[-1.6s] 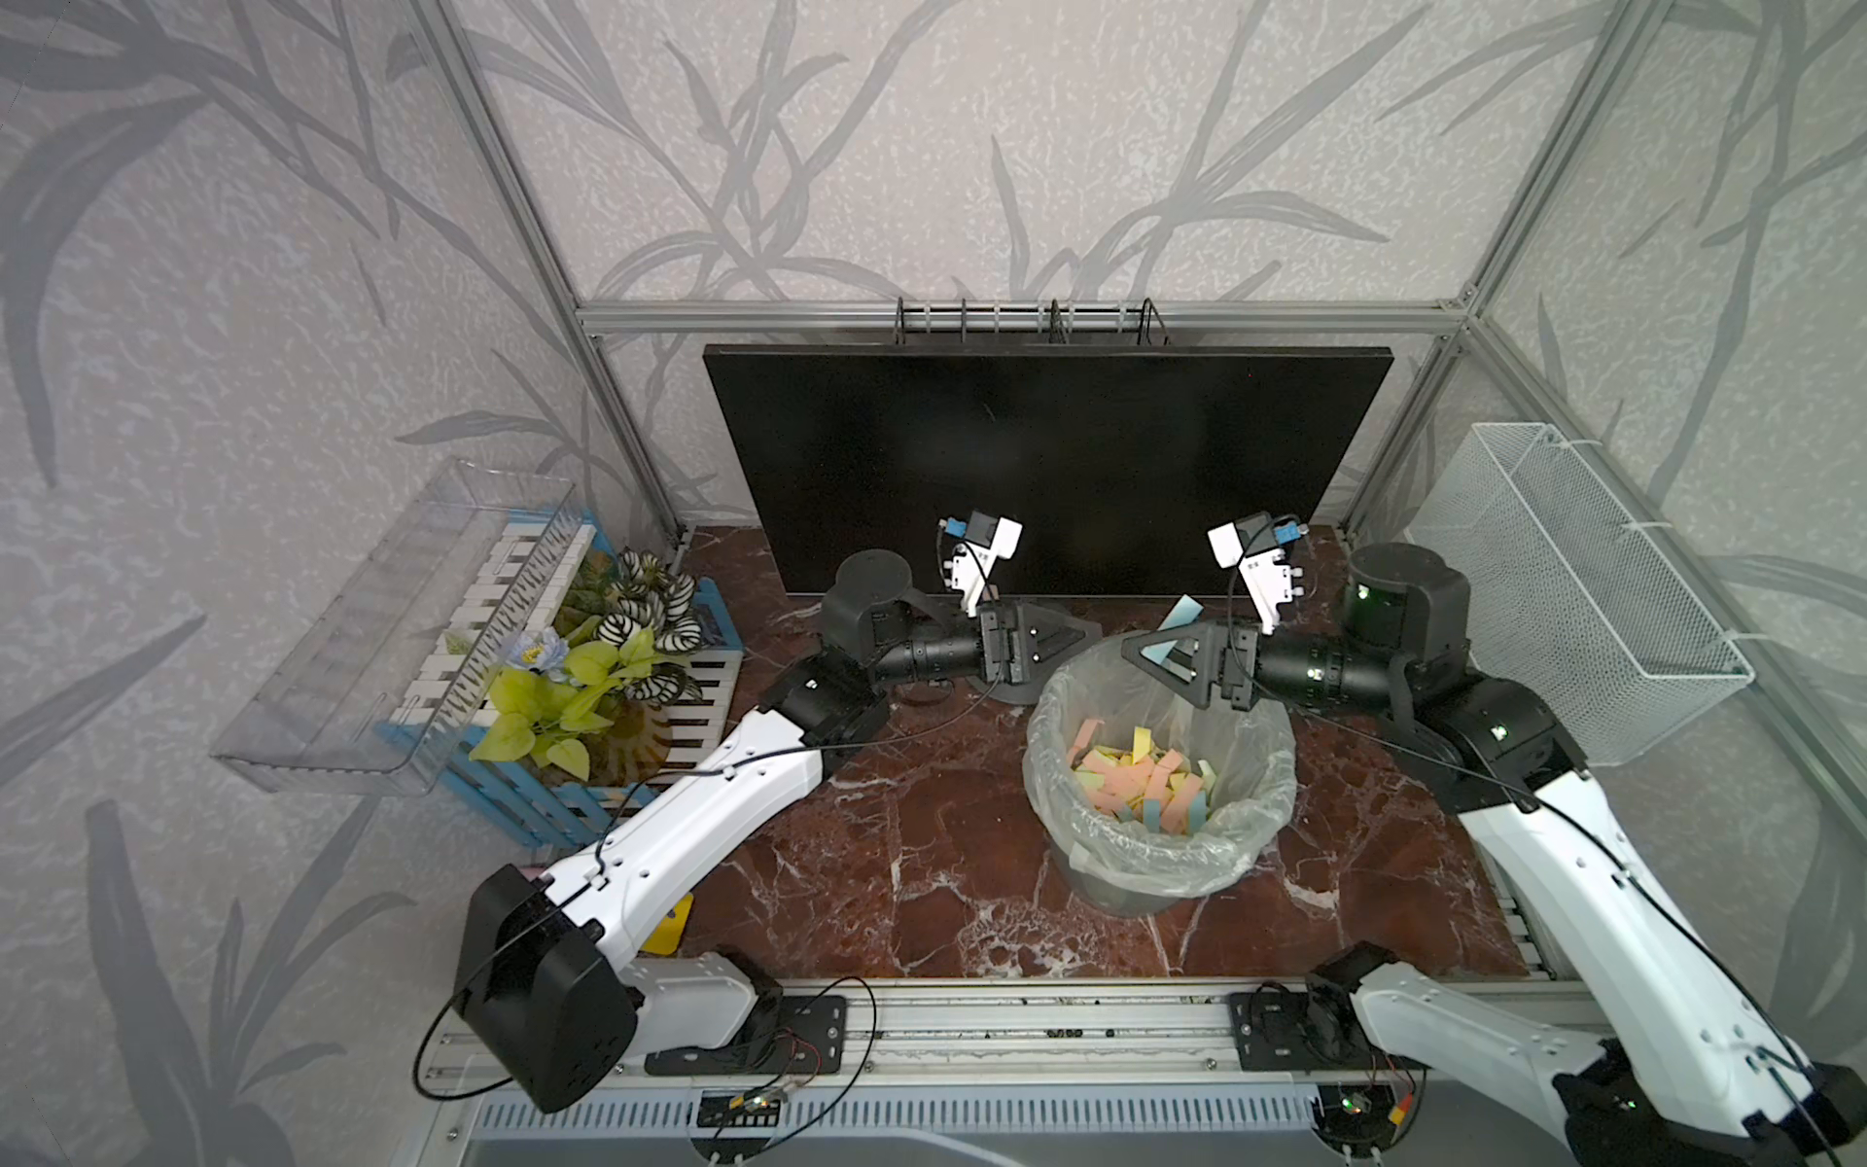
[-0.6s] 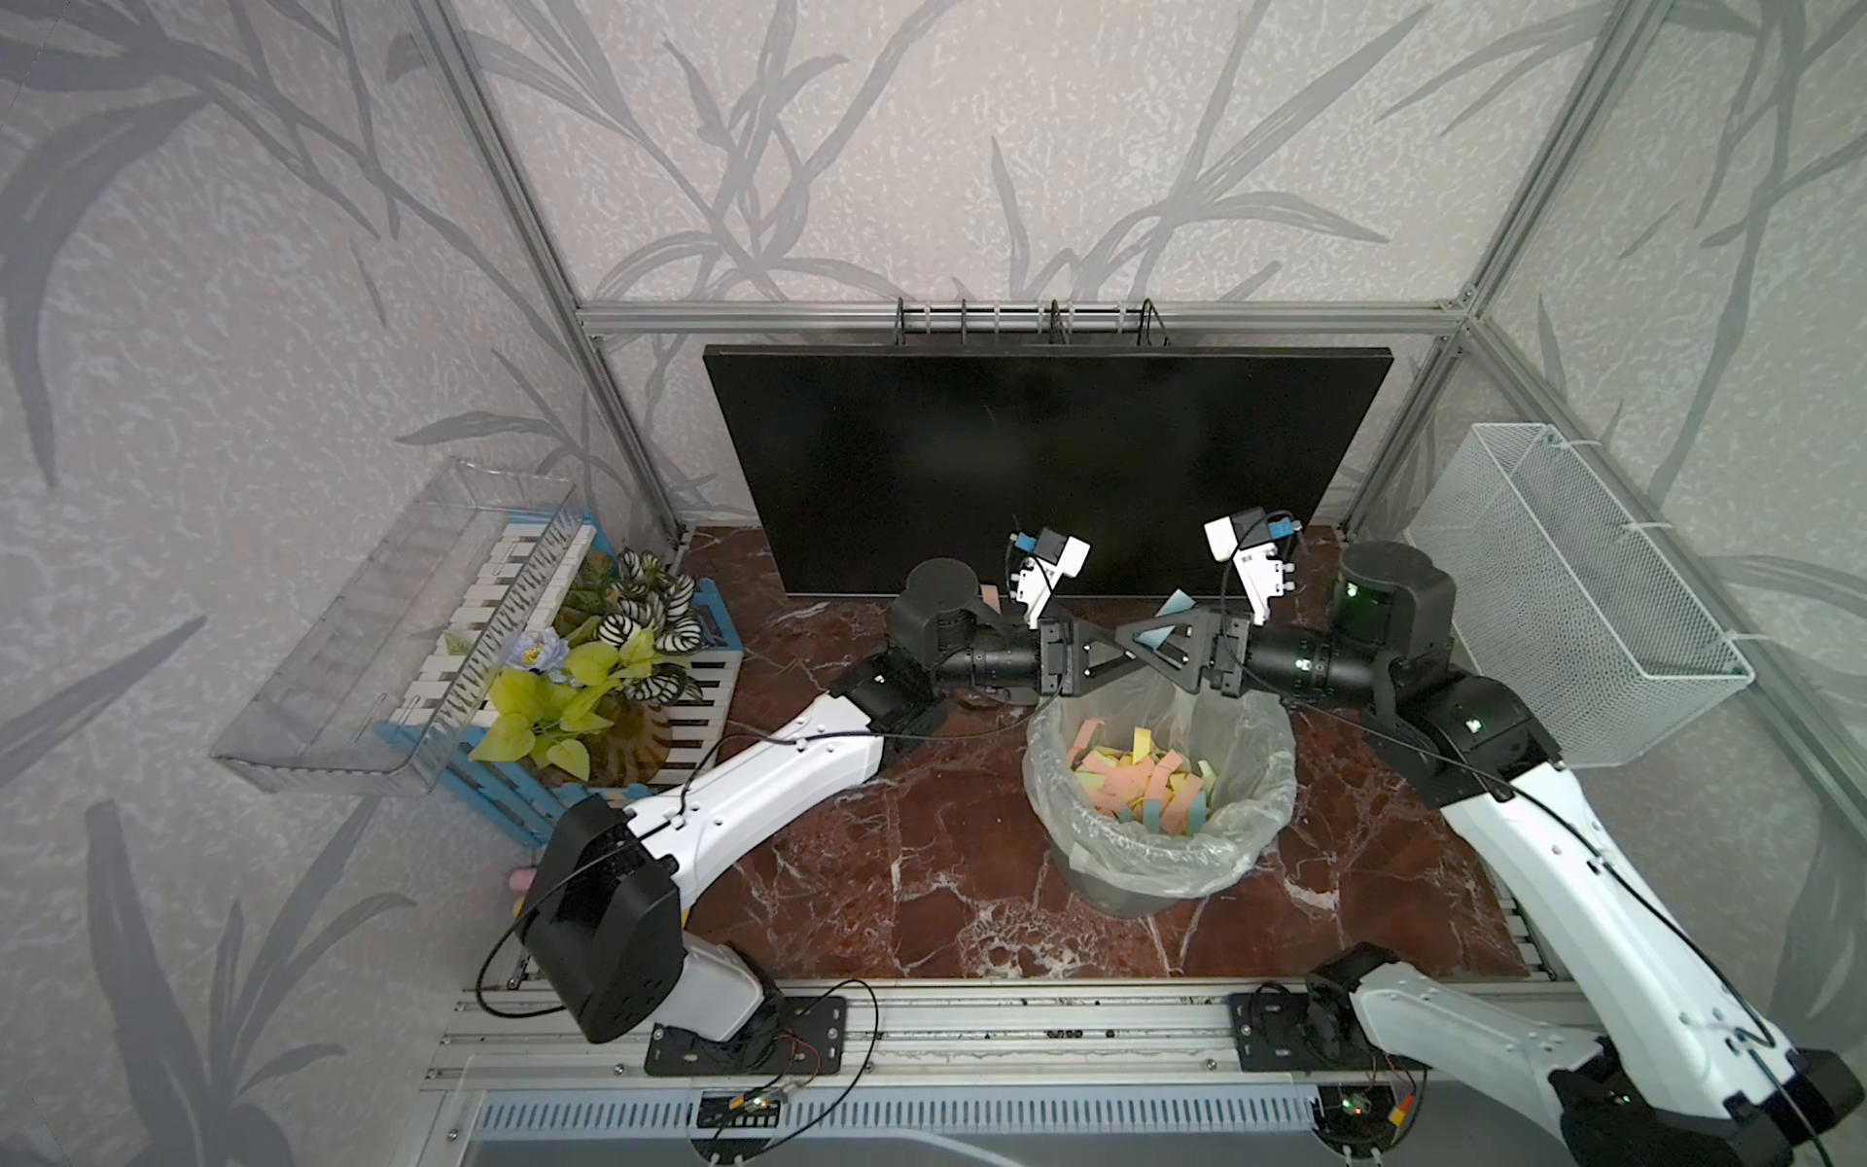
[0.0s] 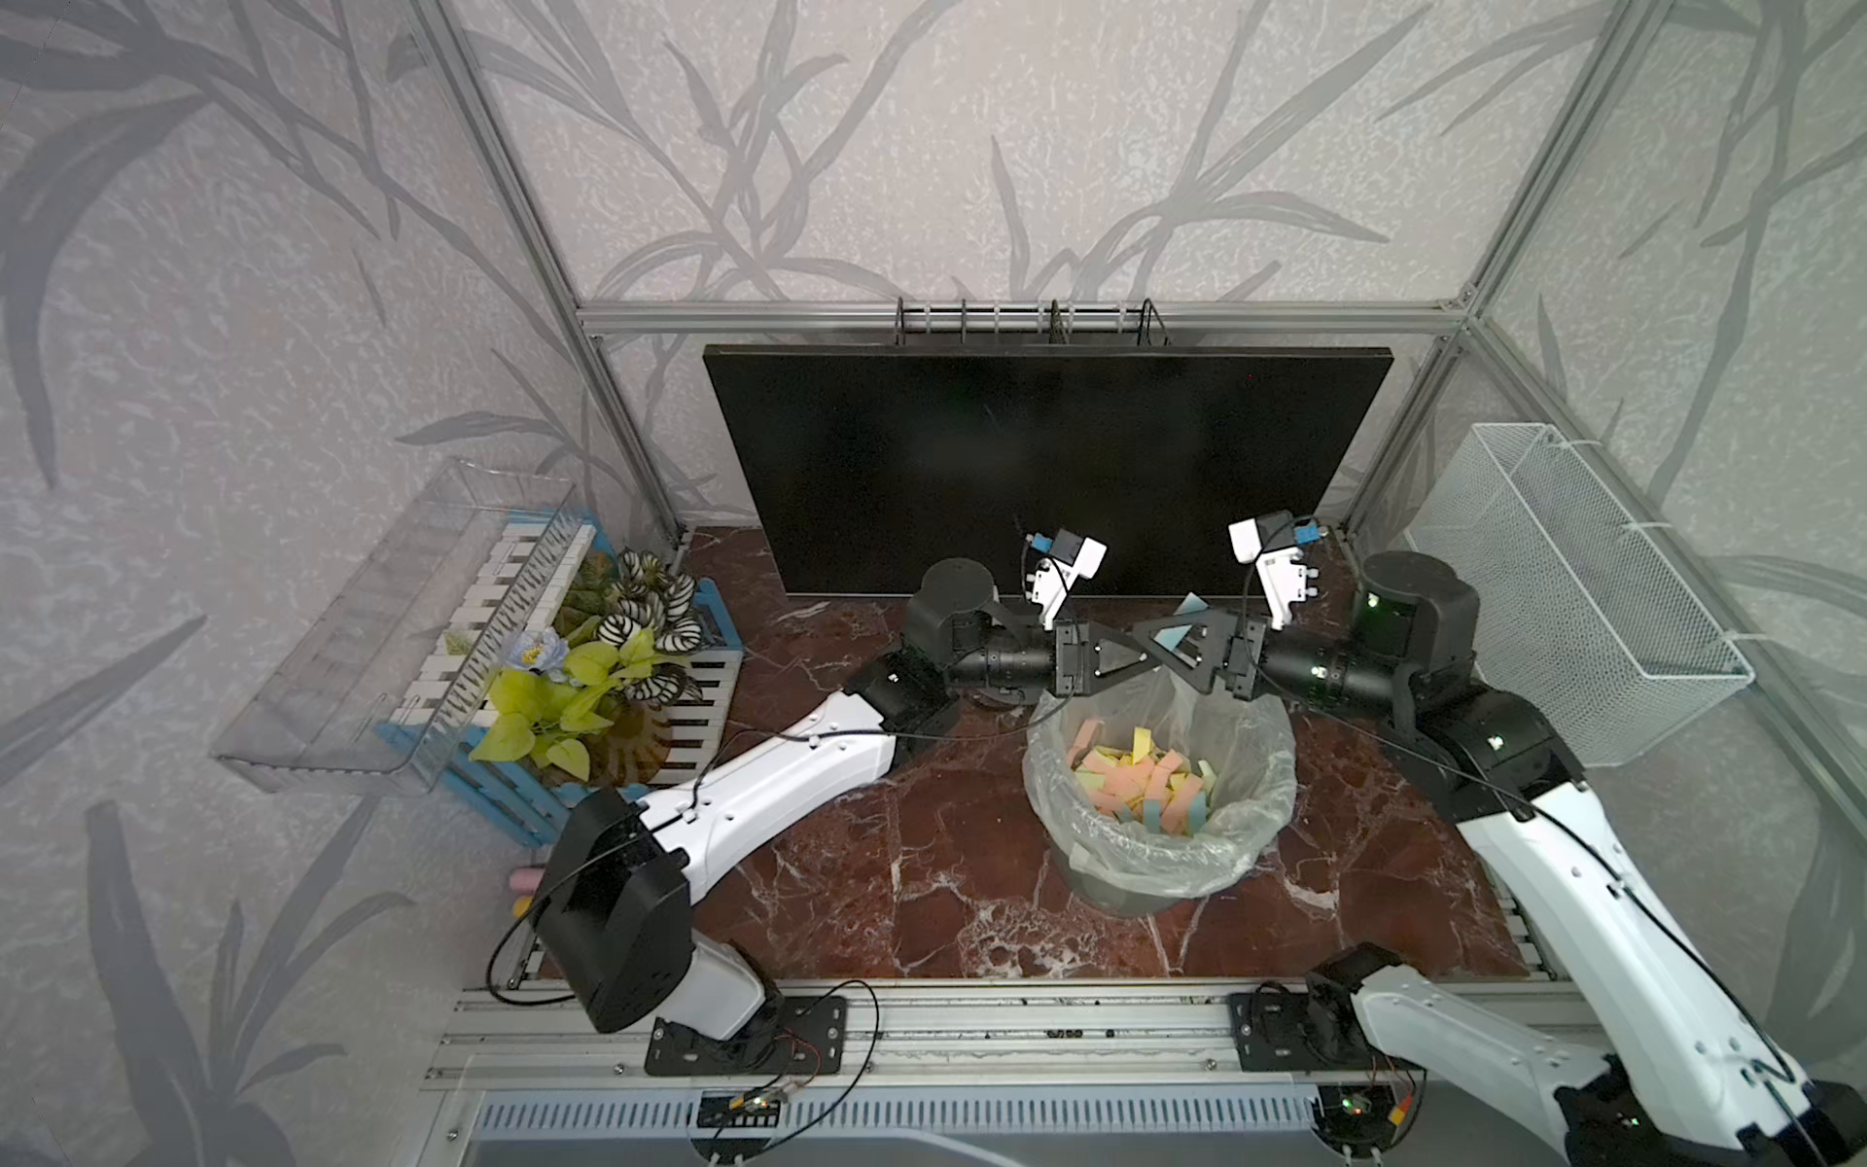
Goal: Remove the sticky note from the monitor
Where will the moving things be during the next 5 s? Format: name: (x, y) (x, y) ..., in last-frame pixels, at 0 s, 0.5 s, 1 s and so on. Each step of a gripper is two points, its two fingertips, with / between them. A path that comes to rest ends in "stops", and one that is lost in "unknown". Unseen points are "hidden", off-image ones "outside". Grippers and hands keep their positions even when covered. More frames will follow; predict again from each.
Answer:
robot's left gripper: (1159, 657)/(1160, 657) (1158, 685)/(1160, 685) (1110, 691)/(1178, 725) (1033, 589)/(1099, 607) (941, 643)/(982, 633) (955, 657)/(988, 648) (968, 647)/(988, 640) (980, 633)/(994, 626) stops
robot's right gripper: (1136, 628)/(1163, 628) (1236, 605)/(1276, 620) (1232, 604)/(1272, 619) (1222, 606)/(1260, 620) (1162, 627)/(1198, 631) (1078, 657)/(1123, 647) (1052, 668)/(1101, 652) stops

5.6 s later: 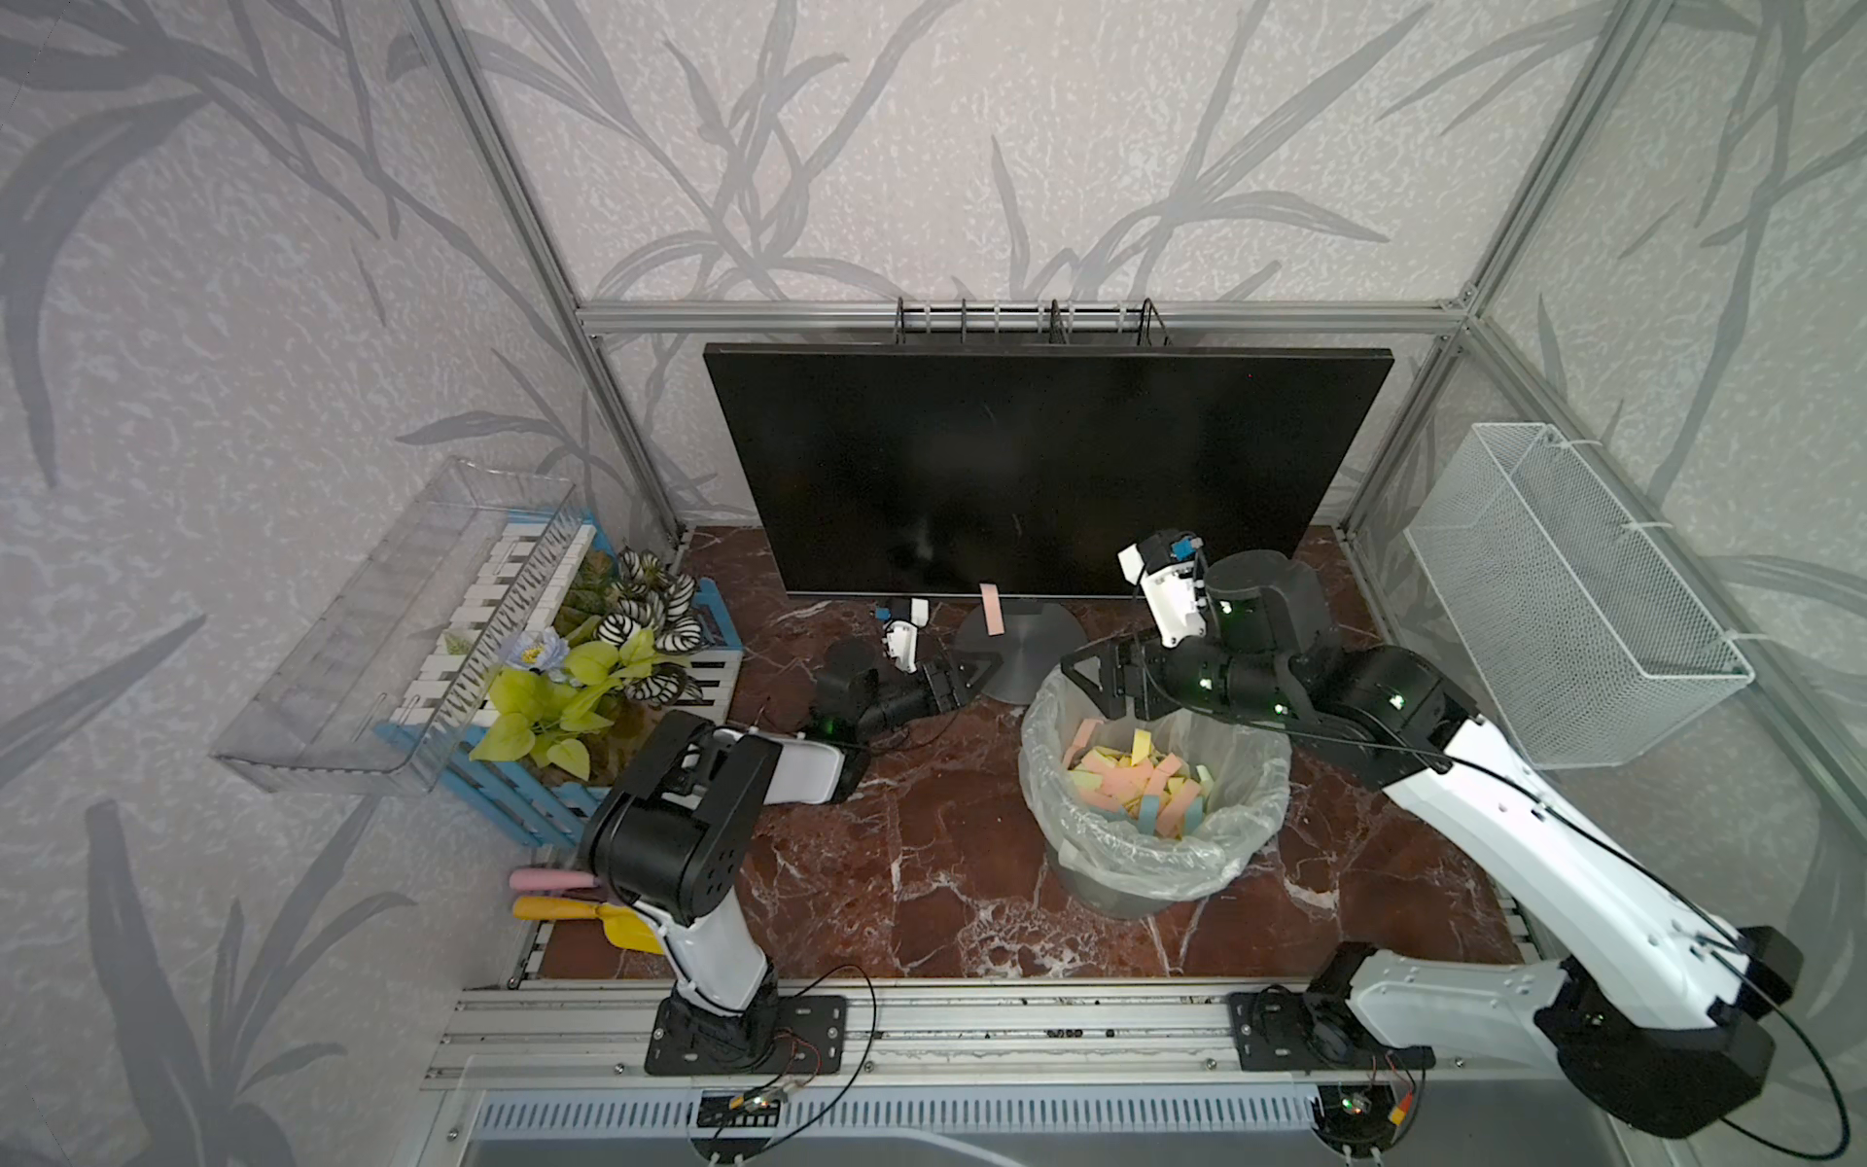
pink sticky note: (992, 610) (992, 610) (988, 604) (983, 604) (975, 599) (1043, 600) (1103, 650) (1090, 751) (1091, 761) (1097, 764) (1109, 767)
robot's left gripper: (977, 669)/(1002, 662) (994, 644)/(1013, 640) (999, 625)/(1006, 623) (993, 623)/(993, 623) (984, 626)/(985, 626) (1038, 591)/(1040, 592) (1122, 678)/(1124, 679) (1104, 666)/(1158, 705) (1073, 595)/(1151, 636) (916, 687)/(986, 690) (979, 740)/(1041, 750)
robot's right gripper: (1062, 666)/(1115, 649) (1064, 667)/(1116, 650) (1066, 670)/(1118, 652) (1069, 669)/(1122, 652) (1074, 673)/(1128, 656) (1135, 649)/(1191, 640) (1189, 642)/(1248, 641) (1201, 662)/(1263, 663) (1212, 674)/(1278, 673) (1211, 671)/(1276, 671) (1230, 659)/(1291, 671)

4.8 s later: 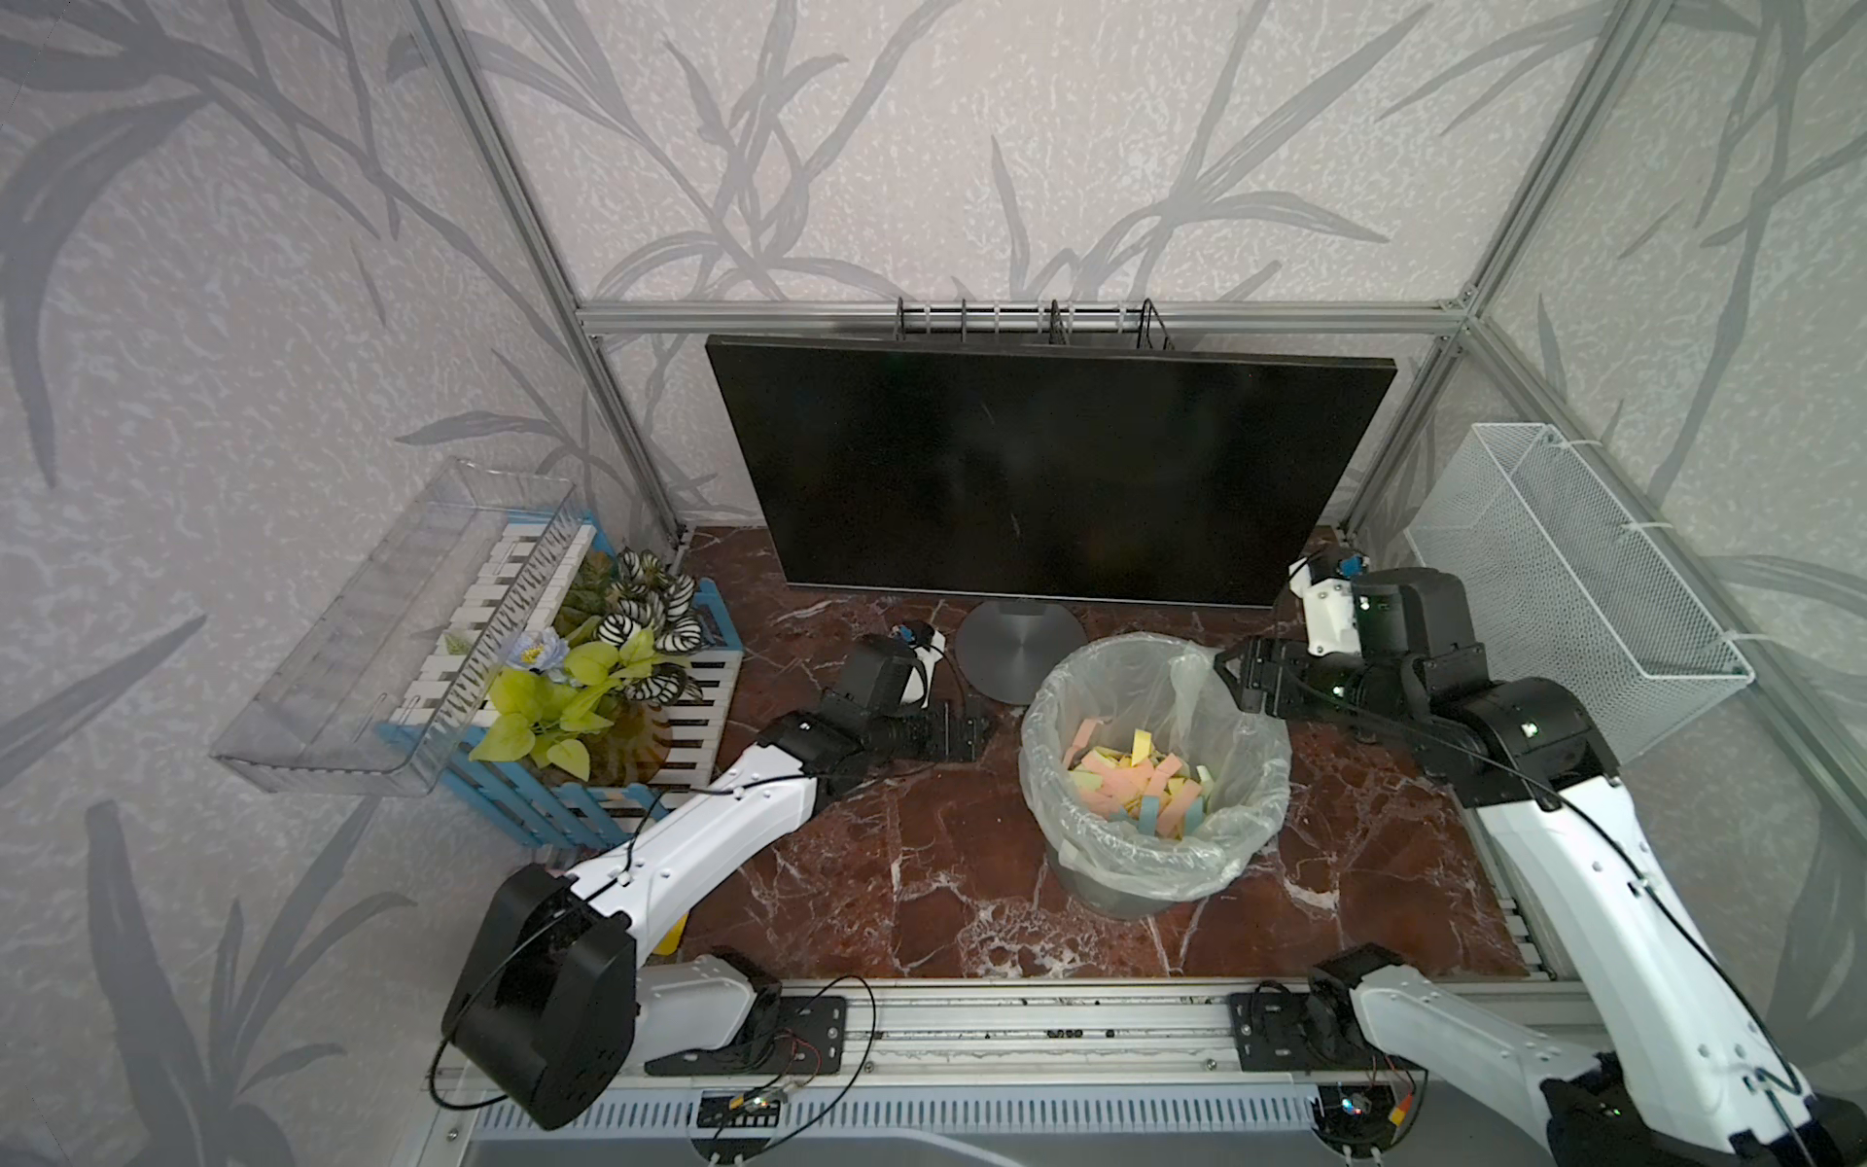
pink sticky note: (1097, 764) (1123, 770) (1139, 798) (1130, 801) (1075, 805) (1030, 816) stops
bin with clear plastic liner: (1152, 770) (1187, 785) (1208, 810) (1200, 815) (1139, 814) (1094, 819) stops
robot's left gripper: (933, 722)/(998, 725) (1014, 758)/(1075, 770) (1057, 753)/(1116, 767) (956, 684)/(1022, 680) (921, 679)/(990, 673) (883, 663)/(954, 652) (851, 649)/(926, 636) (823, 622)/(901, 612) (752, 646)/(833, 635) (717, 686)/(794, 668) (733, 686)/(808, 676)
robot's right gripper: (1217, 662)/(1280, 669) (1230, 672)/(1288, 689) (1237, 687)/(1295, 707) (1222, 686)/(1276, 708) (1137, 661)/(1182, 679) (1041, 644)/(1084, 656) (1054, 561)/(1100, 575) (1232, 588)/(1283, 614) (1266, 691)/(1343, 719) (1256, 693)/(1330, 712) (1231, 681)/(1303, 688)

